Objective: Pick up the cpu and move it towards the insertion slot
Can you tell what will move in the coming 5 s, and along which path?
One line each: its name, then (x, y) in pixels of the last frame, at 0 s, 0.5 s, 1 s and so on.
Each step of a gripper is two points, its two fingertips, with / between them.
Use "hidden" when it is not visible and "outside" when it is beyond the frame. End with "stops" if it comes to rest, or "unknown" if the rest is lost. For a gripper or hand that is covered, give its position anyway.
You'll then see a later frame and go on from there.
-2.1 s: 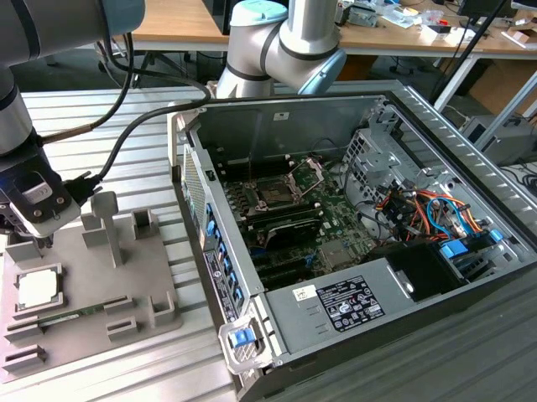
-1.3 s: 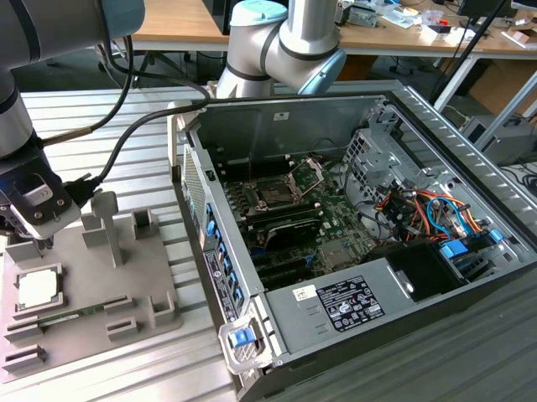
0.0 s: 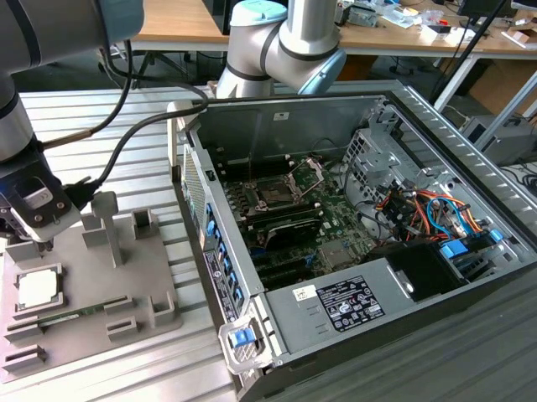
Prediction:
gripper: (61, 255)/(60, 255) (60, 256)/(59, 256) (57, 258)/(57, 258) (56, 260)/(56, 260) (57, 263)/(56, 264) (57, 265)/(56, 266) (57, 267)/(57, 267) (58, 269)/(57, 269) stops

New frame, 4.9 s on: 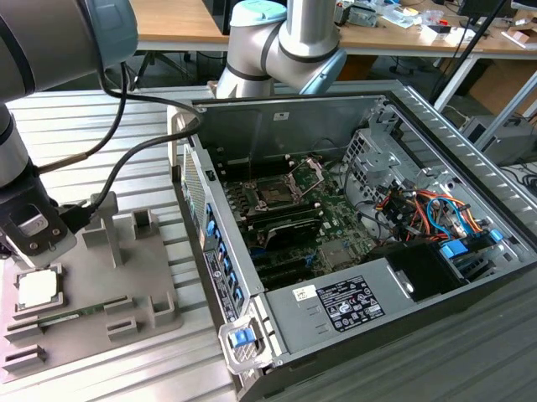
gripper: (59, 273)/(58, 273) (59, 274)/(59, 274) (59, 275)/(59, 275) (60, 276)/(59, 277) (60, 278)/(59, 278) (60, 279)/(60, 279) (60, 280)/(60, 280) (61, 281)/(60, 281) stops

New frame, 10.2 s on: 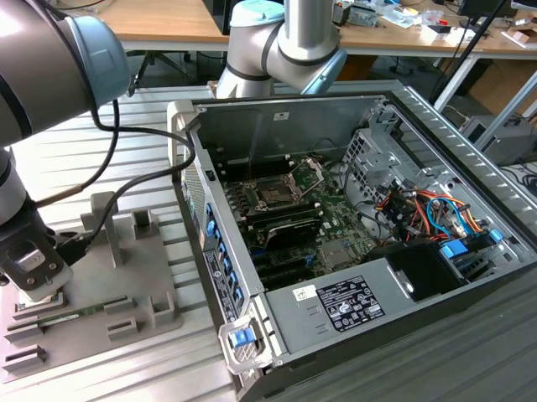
gripper: (57, 295)/(57, 295) (56, 296)/(56, 296) (55, 296)/(55, 297) (56, 296)/(54, 297) (70, 292)/(39, 300) (76, 290)/(32, 302) stops

